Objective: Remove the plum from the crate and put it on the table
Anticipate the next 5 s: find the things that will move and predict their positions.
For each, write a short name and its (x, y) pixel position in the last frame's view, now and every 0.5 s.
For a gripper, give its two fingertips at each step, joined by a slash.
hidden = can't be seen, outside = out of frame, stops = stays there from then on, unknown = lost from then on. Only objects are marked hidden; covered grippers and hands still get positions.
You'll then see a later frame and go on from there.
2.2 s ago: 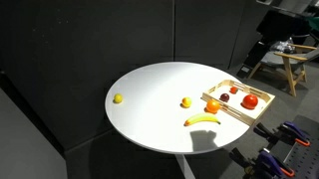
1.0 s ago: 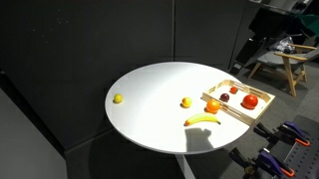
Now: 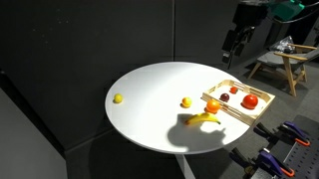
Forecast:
gripper: (238, 56)/(226, 63) (243, 54)/(230, 59) (245, 58)/(232, 63) (243, 65)/(232, 69) (239, 69)/(231, 75) (237, 67)/(229, 73) (237, 67)/(228, 73) (235, 66)/(227, 72) (234, 65)/(226, 70) (235, 67)/(226, 71) (234, 72)/(226, 77)

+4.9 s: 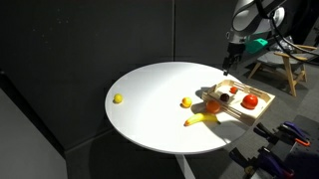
gripper: (234, 70)/(226, 75) (233, 75)/(225, 80) (233, 80)/(225, 85) (234, 84)/(226, 90) (230, 87)/(222, 92) (228, 86)/(221, 92) (228, 86)/(221, 92) (228, 86)/(220, 92) (229, 87)/(222, 93) (230, 89)/(223, 95) (230, 91)/(223, 97)

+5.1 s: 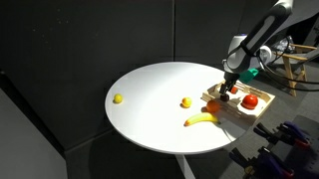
dark purple plum: (225, 97) (225, 97) (225, 97) (226, 95) (228, 92) (227, 86) (224, 85) (220, 88) (214, 91) (209, 94) (202, 96)
gripper: (229, 92)/(222, 98) (229, 93)/(222, 99) (227, 95)/(223, 99) (227, 94)/(223, 98) (230, 91)/(226, 95) (230, 84)/(226, 88) (226, 82)/(222, 86) (222, 87)/(220, 92) (218, 90)/(216, 95) (211, 92)/(209, 97) (203, 93)/(200, 97)

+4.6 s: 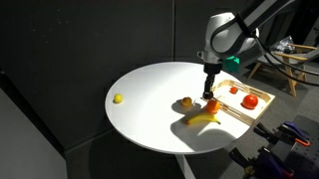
dark purple plum: (208, 95) (200, 97) (197, 101) (195, 105) (187, 109) (178, 113) (178, 112) (172, 111) (173, 112) (175, 113) (175, 114)
gripper: (209, 92)/(207, 97) (202, 93)/(199, 98) (198, 96)/(196, 101) (199, 95)/(196, 102) (201, 93)/(196, 101) (207, 86)/(201, 93) (219, 77)/(209, 83) (231, 74)/(220, 79) (241, 71)/(230, 76) (244, 68)/(234, 74) (246, 64)/(237, 70)

